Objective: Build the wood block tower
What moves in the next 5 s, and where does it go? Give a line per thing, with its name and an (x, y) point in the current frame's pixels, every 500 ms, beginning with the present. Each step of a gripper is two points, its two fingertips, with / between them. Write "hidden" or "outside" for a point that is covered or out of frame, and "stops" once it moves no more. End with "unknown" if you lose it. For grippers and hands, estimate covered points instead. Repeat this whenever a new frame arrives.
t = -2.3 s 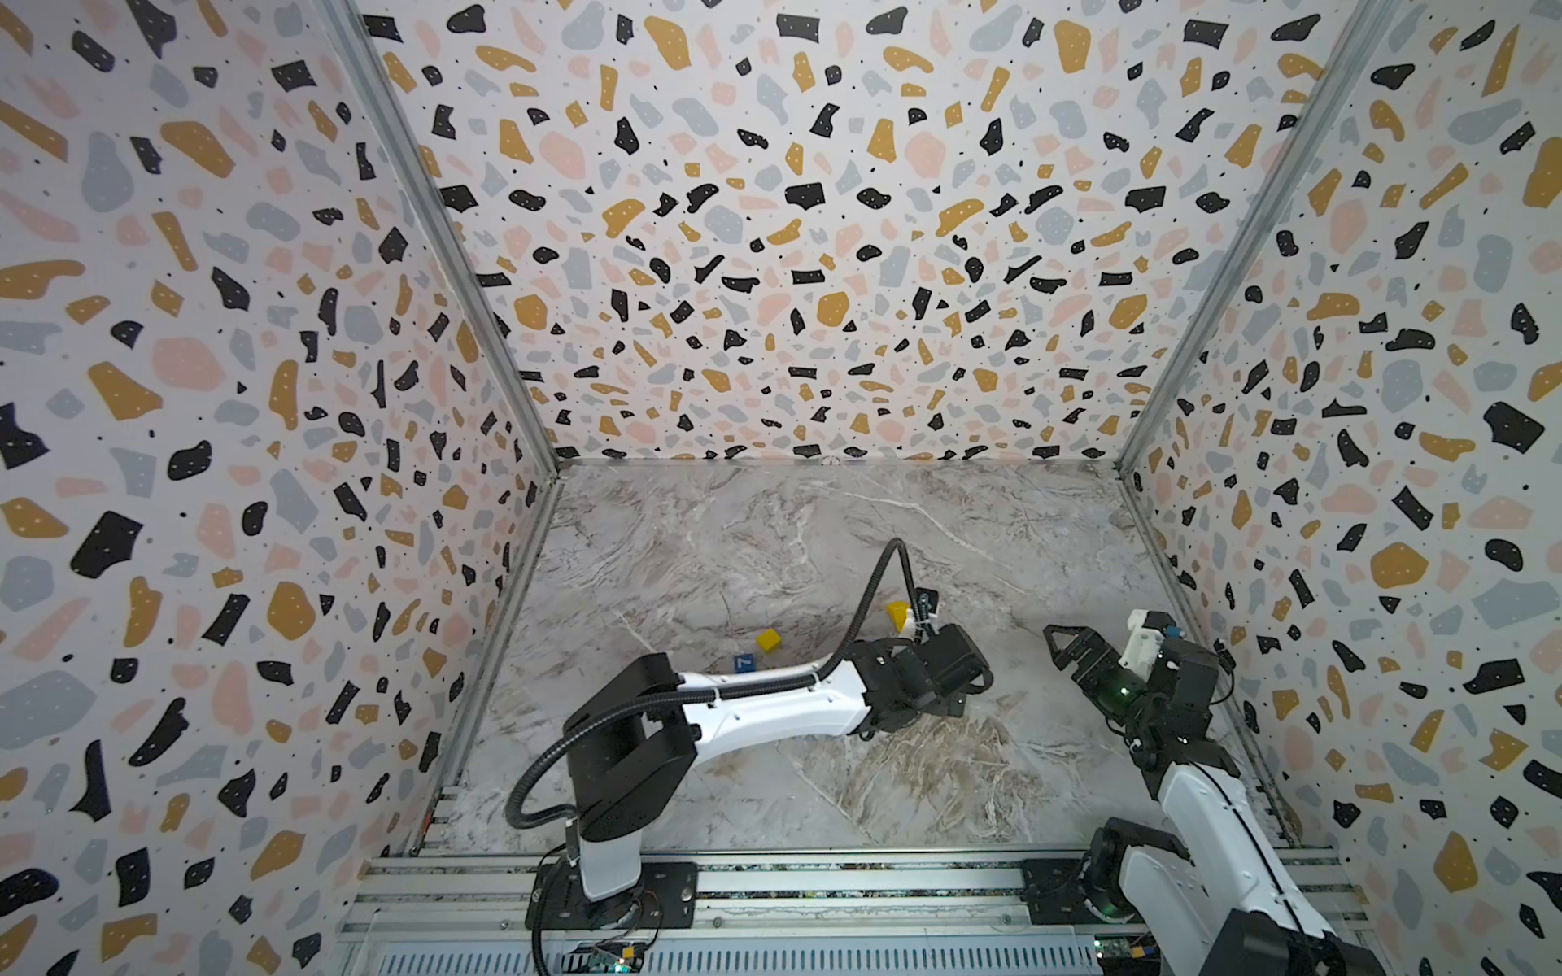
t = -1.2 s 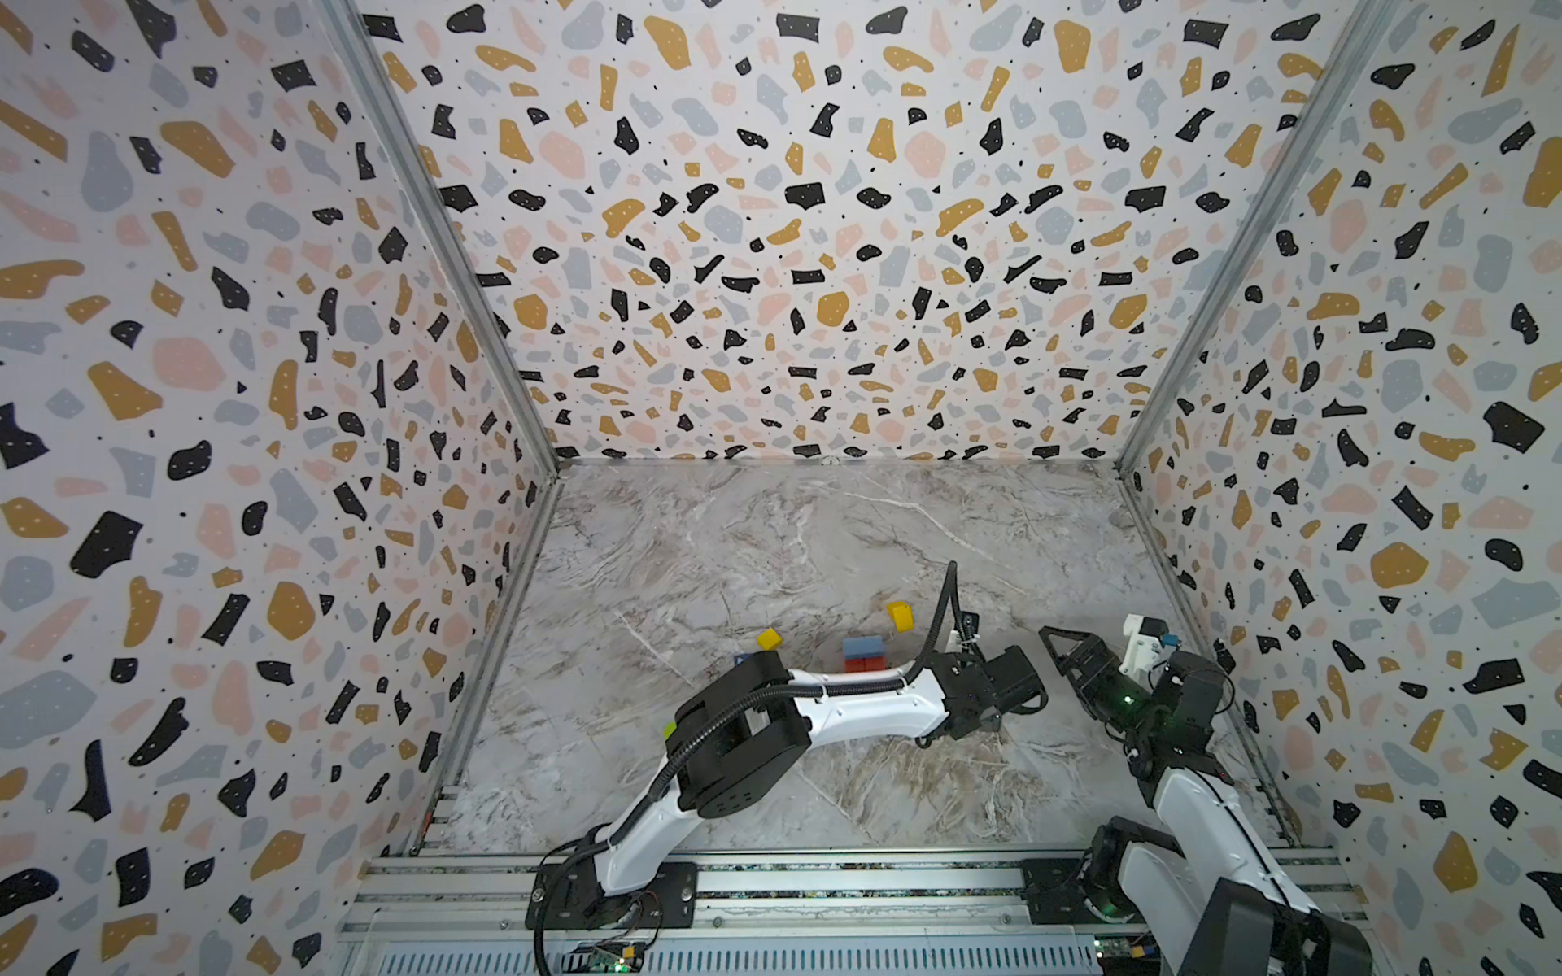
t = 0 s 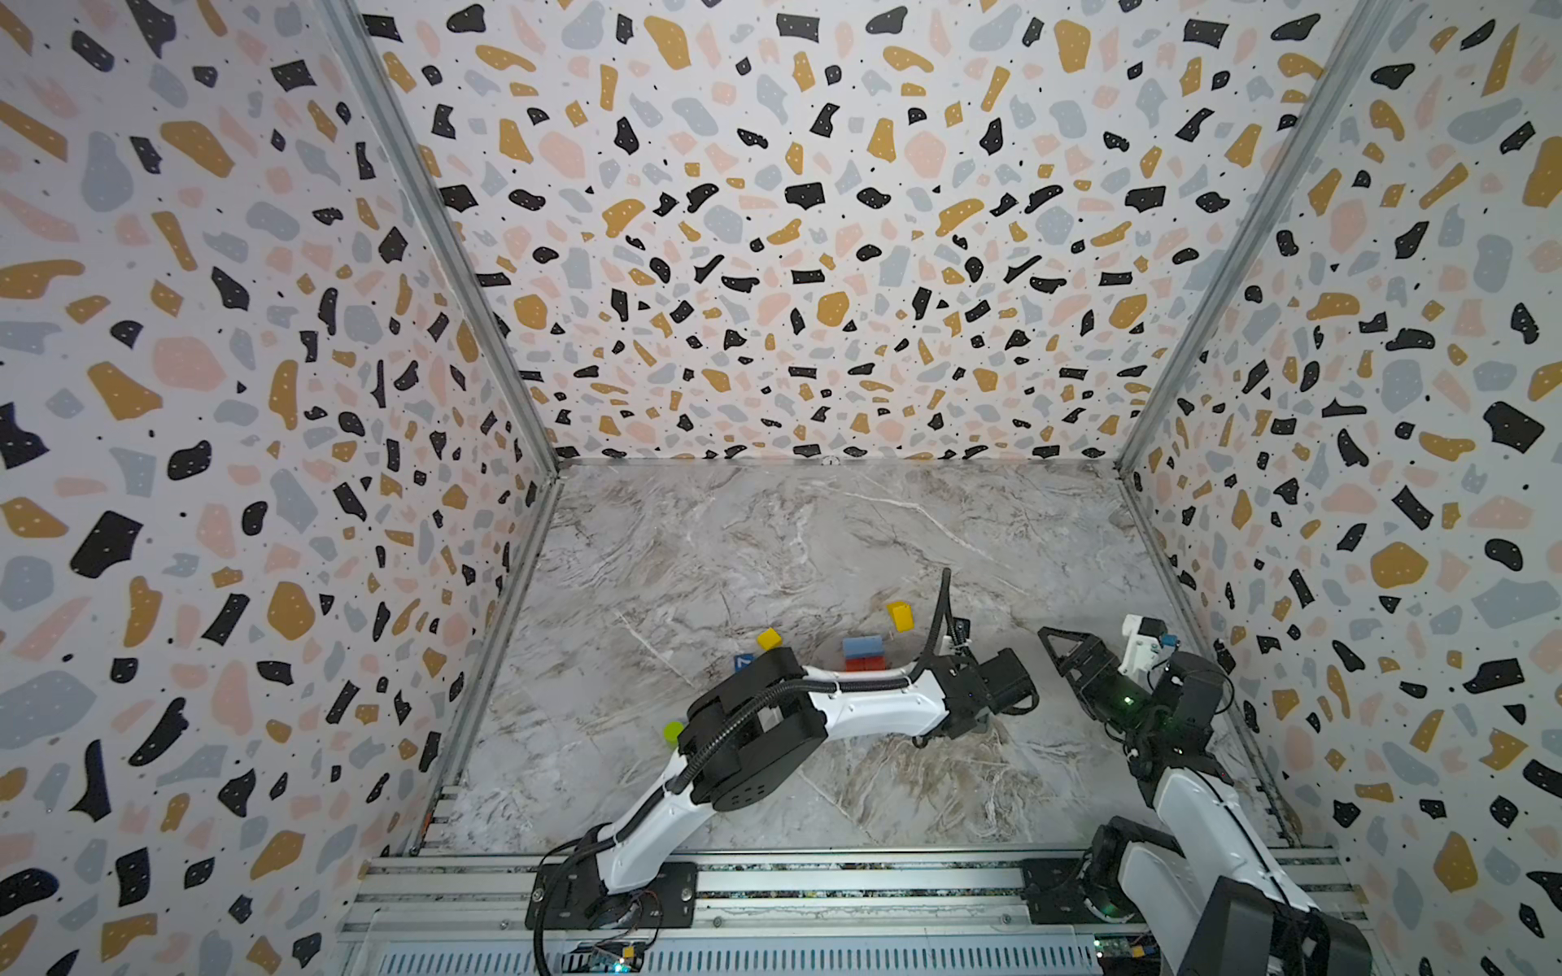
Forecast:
robot's left gripper: (931, 694)/(974, 702) (926, 688)/(966, 695) (894, 653)/(937, 656) (858, 660)/(899, 660) stops

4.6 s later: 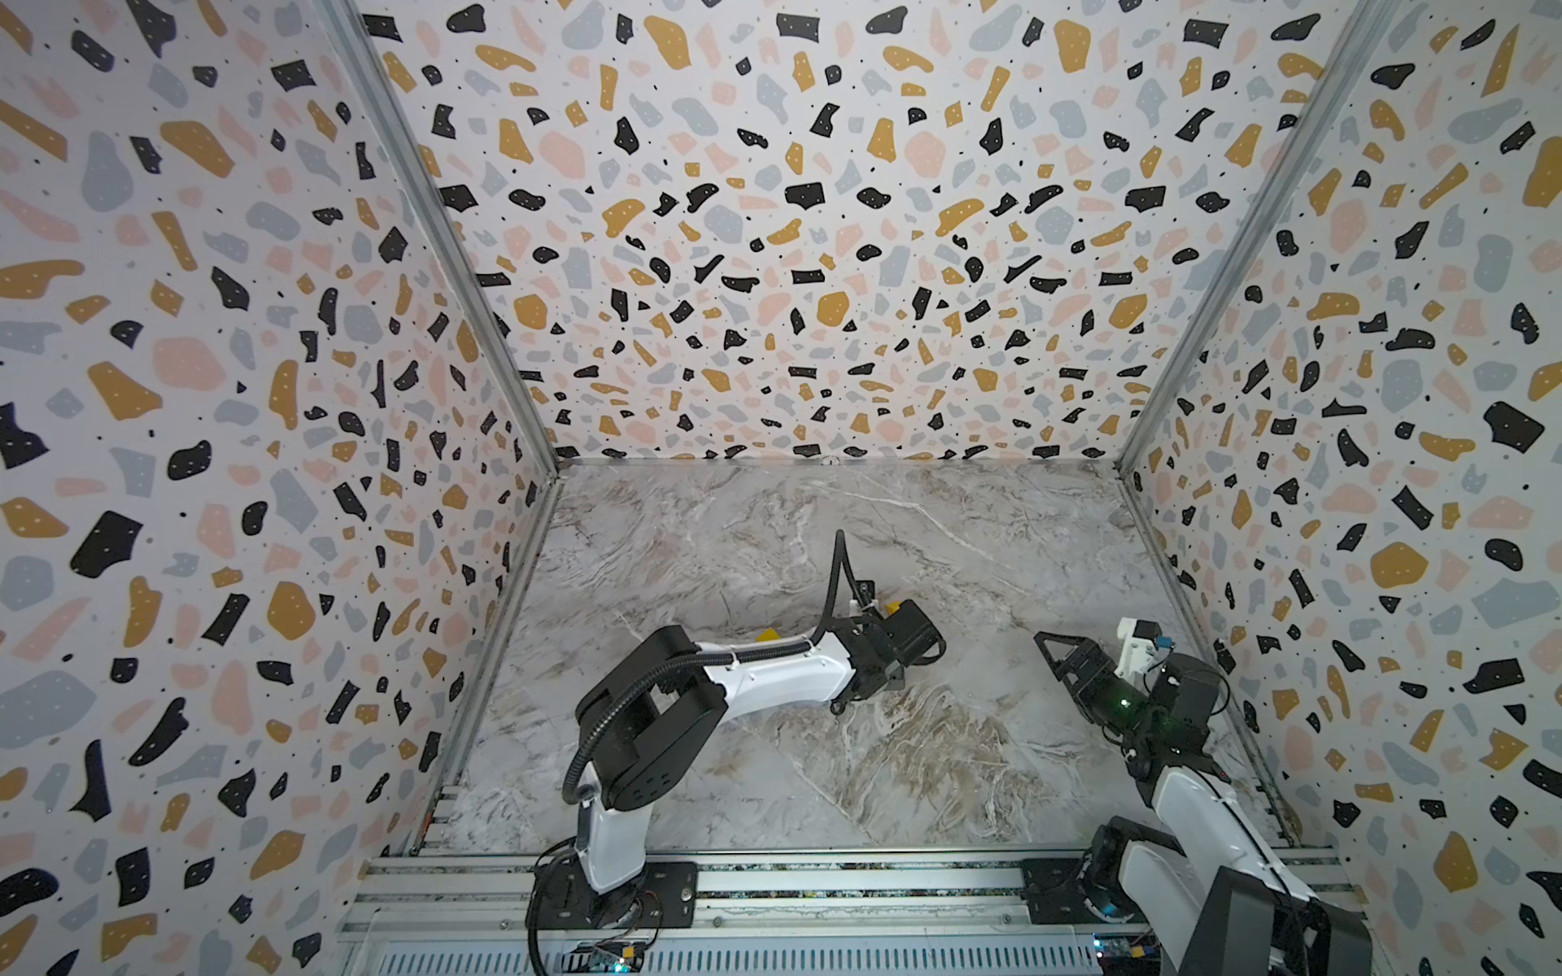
robot's left gripper: (849, 661)/(888, 661) (848, 661)/(890, 661) (841, 660)/(894, 661) (806, 629)/(873, 628) (717, 629)/(784, 619) (652, 652)/(715, 626) (623, 674)/(683, 641) (632, 688)/(691, 656) stops
robot's right gripper: (1038, 636)/(1058, 668) (1037, 637)/(1057, 668) (1036, 637)/(1057, 668) (1008, 639)/(1035, 662) (956, 606)/(988, 611) (867, 594)/(901, 588) (798, 608)/(828, 598) (762, 623)/(792, 608) (754, 644)/(783, 627) stops

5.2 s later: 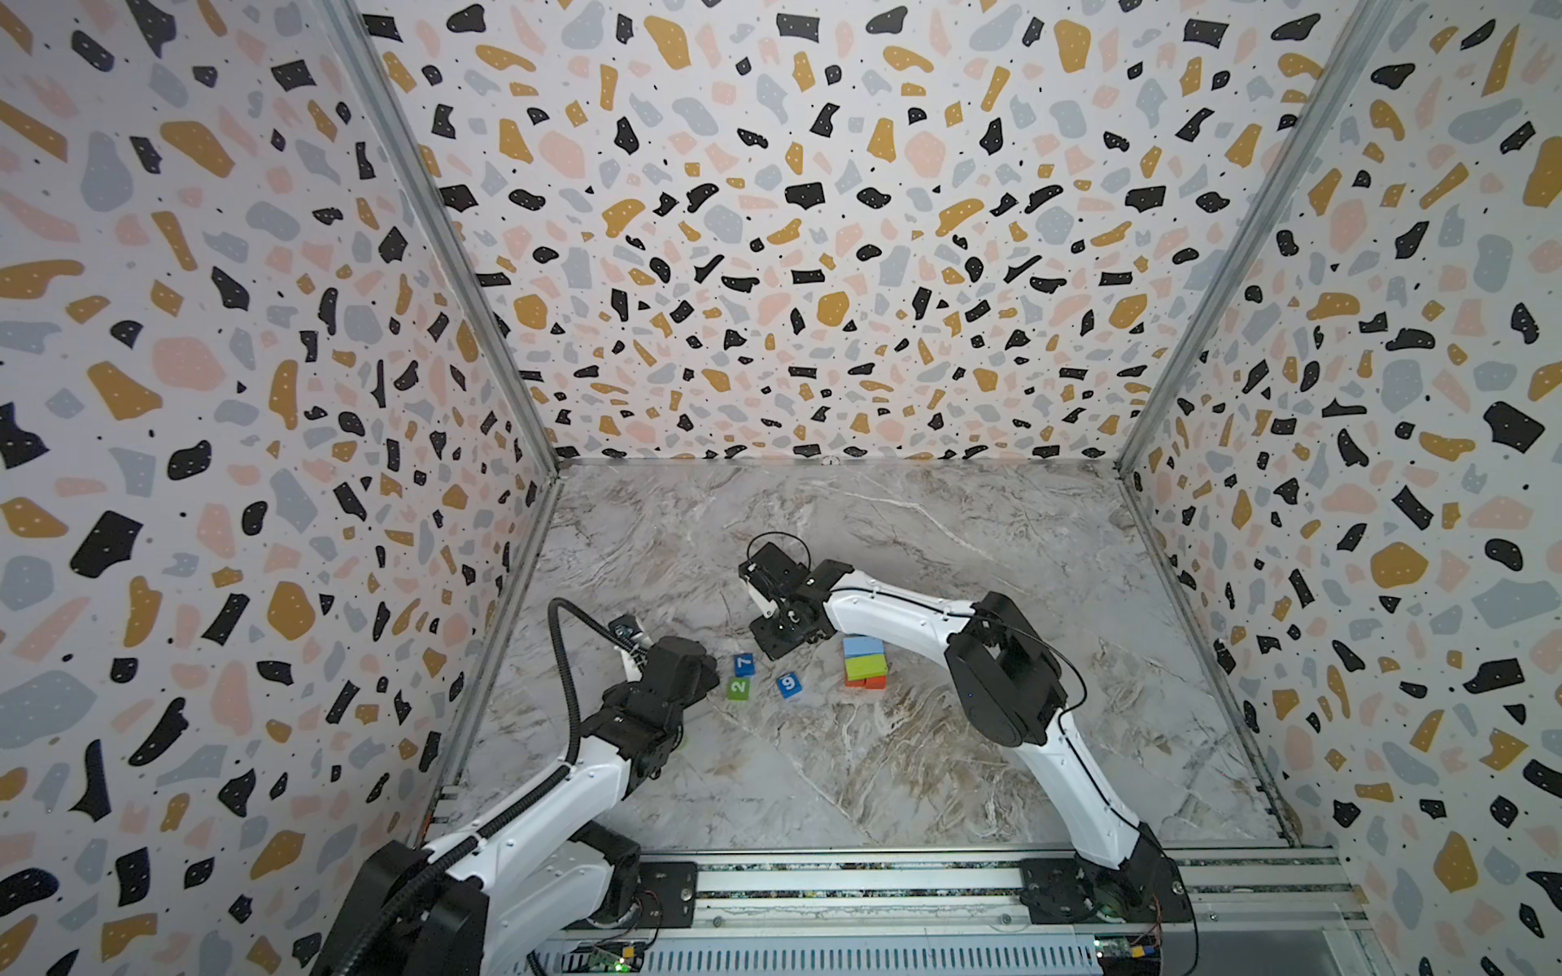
robot's left gripper: (635, 684)/(693, 652) (637, 675)/(696, 645) (651, 667)/(712, 642) (659, 671)/(720, 648) (659, 670)/(720, 646) (659, 671)/(720, 647) (659, 671)/(720, 647) (659, 671)/(720, 647) (659, 670)/(720, 647) (659, 672)/(717, 651) (670, 659)/(727, 643)
robot's right gripper: (763, 645)/(779, 634) (775, 613)/(792, 603) (852, 622)/(872, 616) (862, 640)/(882, 637) (856, 648)/(875, 644) (855, 651)/(874, 648) (854, 654)/(874, 651) (853, 655)/(874, 652) (850, 656)/(876, 651) (849, 653)/(877, 647) (853, 620)/(890, 610)

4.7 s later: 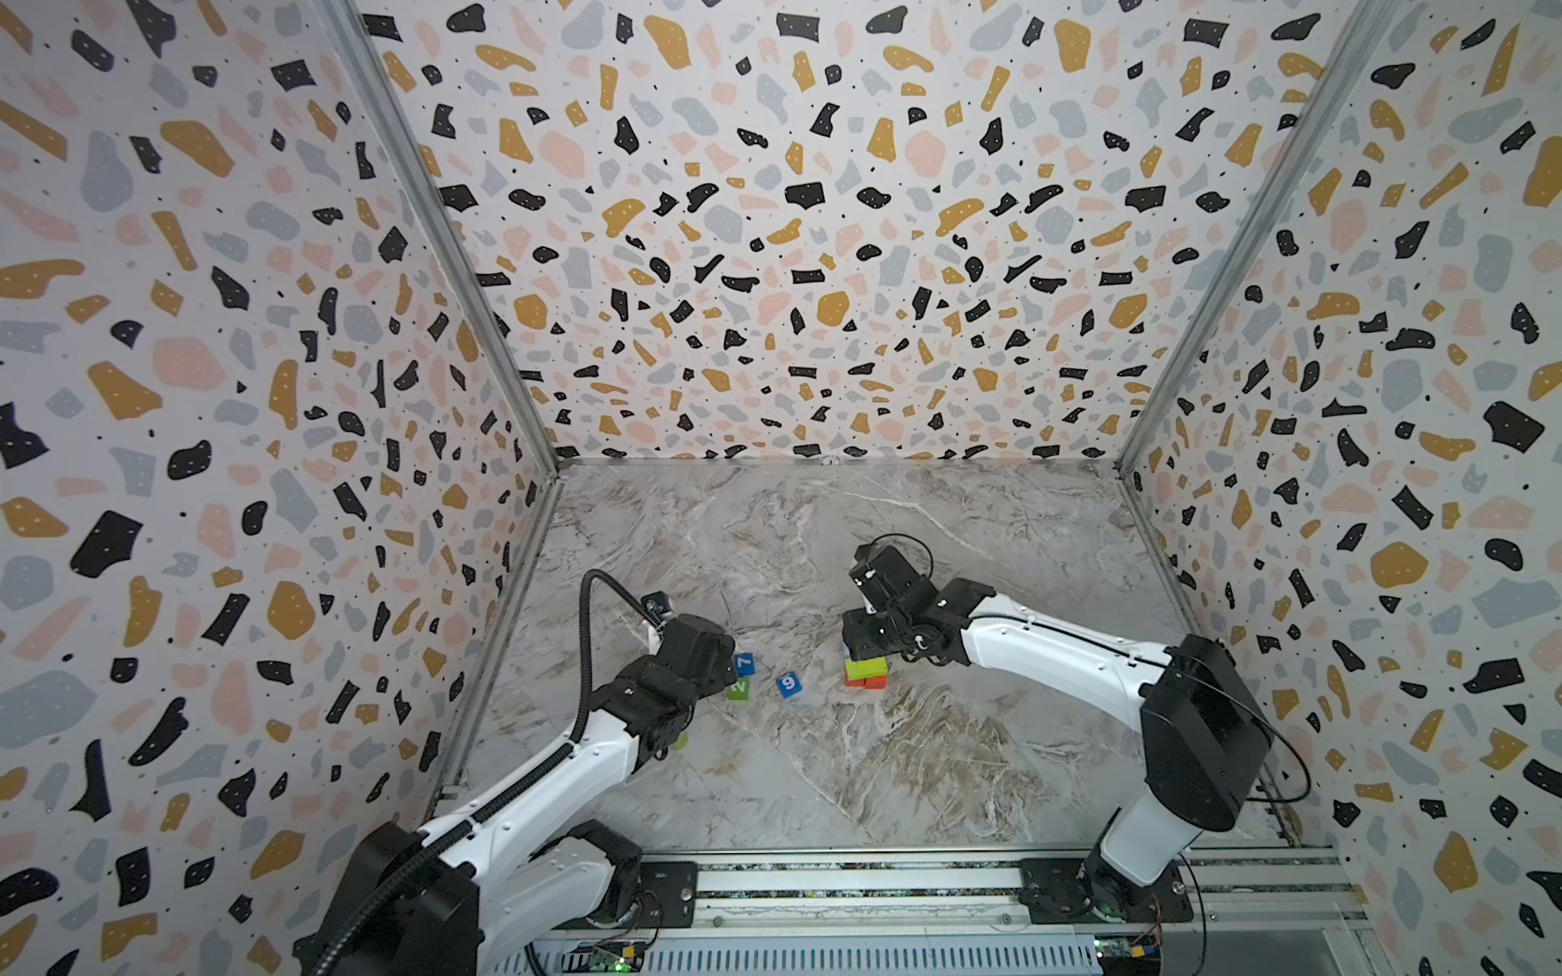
robot's left gripper: (661, 668)/(718, 649) (682, 656)/(727, 645) (711, 653)/(750, 648) (724, 656)/(757, 653) (731, 658)/(760, 656) (737, 658)/(760, 656) (743, 659)/(760, 657) (744, 651)/(759, 650) (749, 630)/(766, 630) (801, 617)/(818, 619) (842, 626)/(858, 631)
robot's right gripper: (844, 637)/(877, 630) (869, 614)/(906, 605) (894, 623)/(928, 615) (906, 627)/(938, 619) (911, 628)/(943, 620) (910, 627)/(942, 620) (910, 627)/(942, 619) (912, 626)/(943, 619) (915, 623)/(947, 617) (935, 628)/(966, 628) (947, 627)/(977, 632)

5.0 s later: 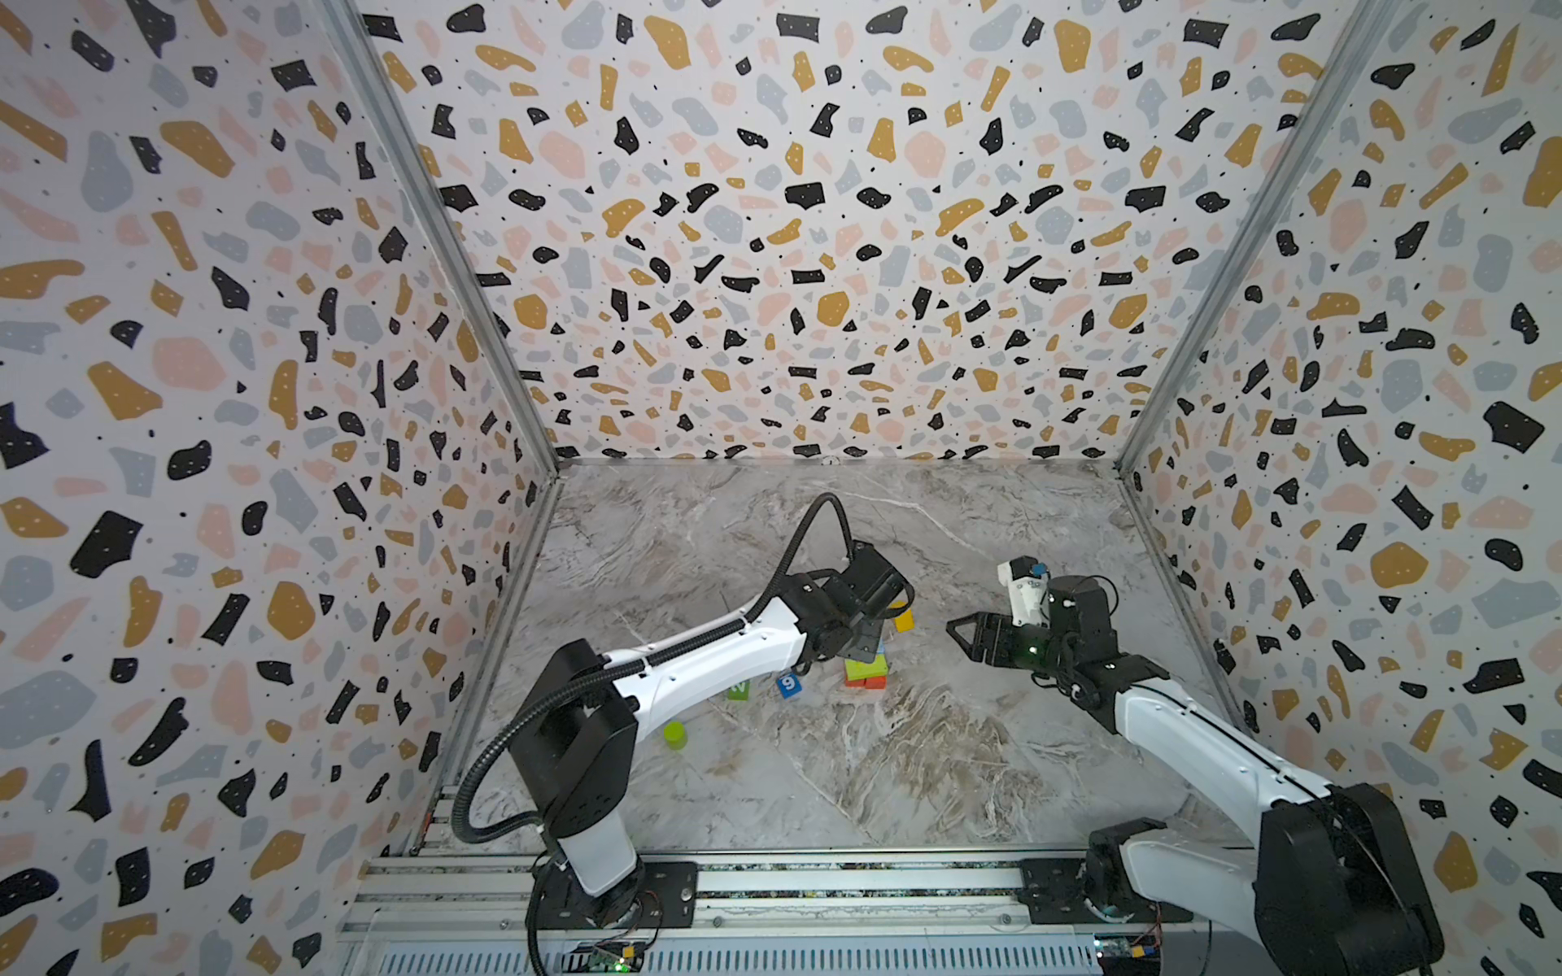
robot's left gripper: (841, 626)/(858, 630) (846, 629)/(865, 631) (851, 627)/(869, 626) (854, 634)/(872, 632) (859, 640)/(876, 639) (858, 641)/(877, 639) (849, 639)/(883, 636) (811, 608)/(874, 600) (724, 623)/(788, 609) (664, 672)/(724, 647) (643, 673)/(699, 643)
robot's right gripper: (947, 627)/(977, 631) (952, 627)/(981, 633) (950, 629)/(979, 635) (950, 629)/(977, 636) (949, 630)/(976, 636) (949, 630)/(976, 636) (948, 630)/(976, 636) (940, 632)/(977, 635) (908, 618)/(945, 613) (821, 632)/(857, 618) (784, 646)/(813, 632)

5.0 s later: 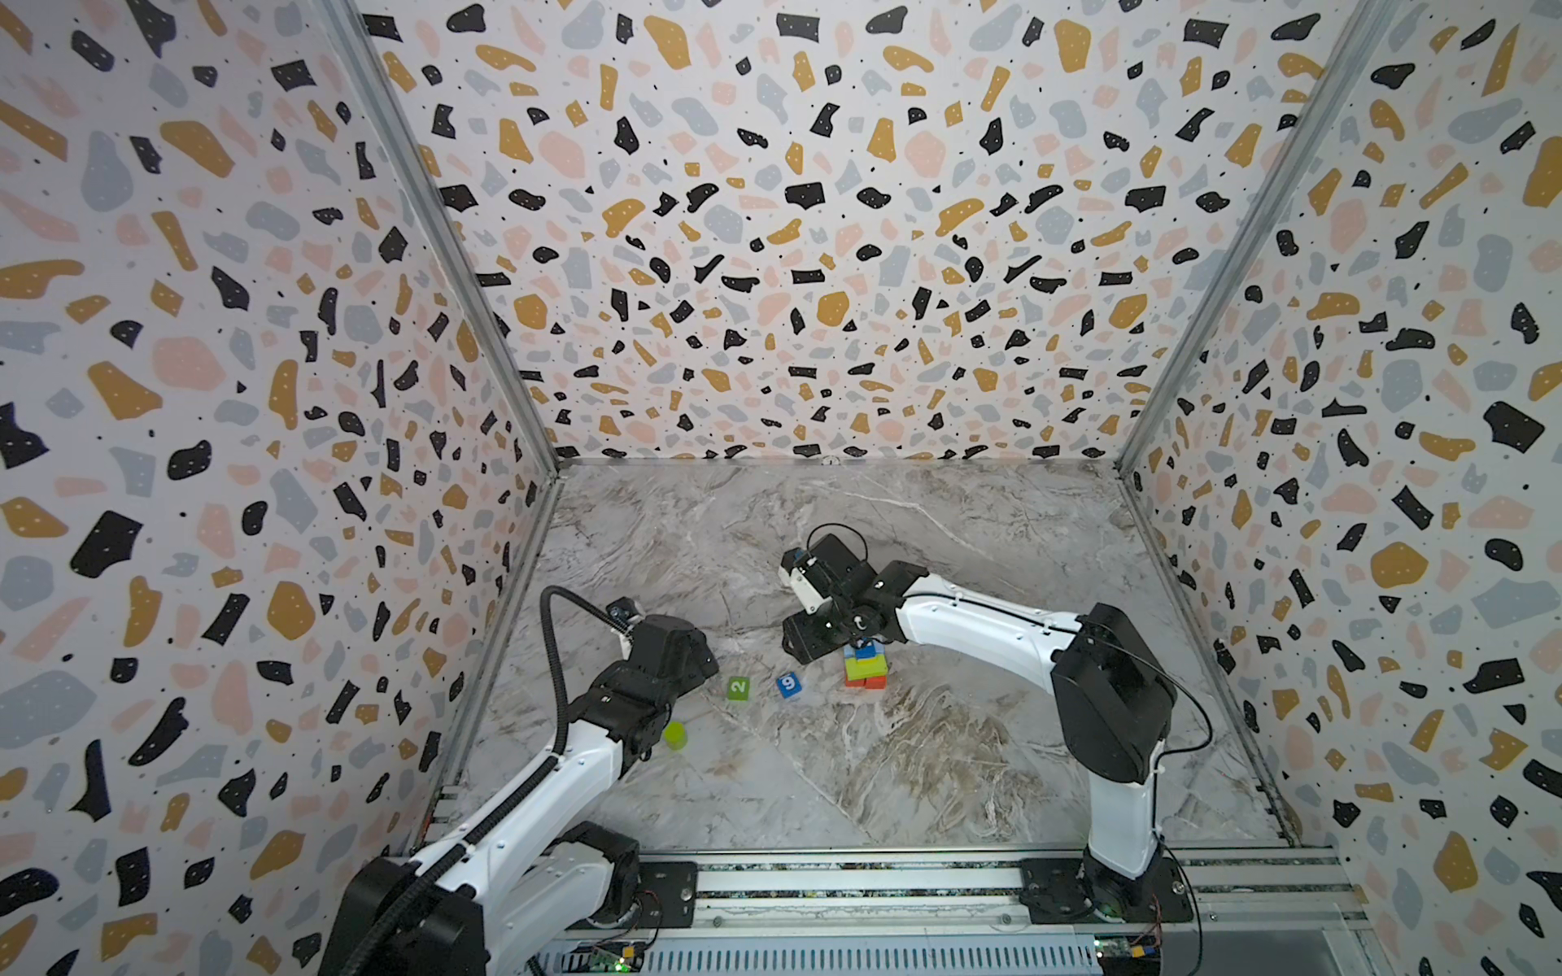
robot's left gripper: (642, 673)/(698, 643) (627, 679)/(682, 646) (616, 676)/(671, 640) (615, 678)/(670, 642) (616, 678)/(670, 642) (615, 679)/(670, 643) (615, 679)/(670, 643) (622, 679)/(680, 646) (634, 664)/(692, 635) (653, 662)/(713, 637) (670, 657)/(731, 637)
robot's right gripper: (782, 648)/(811, 634) (771, 663)/(801, 647) (766, 679)/(797, 661) (769, 692)/(798, 672) (773, 696)/(800, 677) (775, 695)/(798, 679) (778, 692)/(795, 680) (776, 675)/(793, 663) (797, 621)/(815, 611) (838, 613)/(858, 605) (854, 634)/(874, 627)

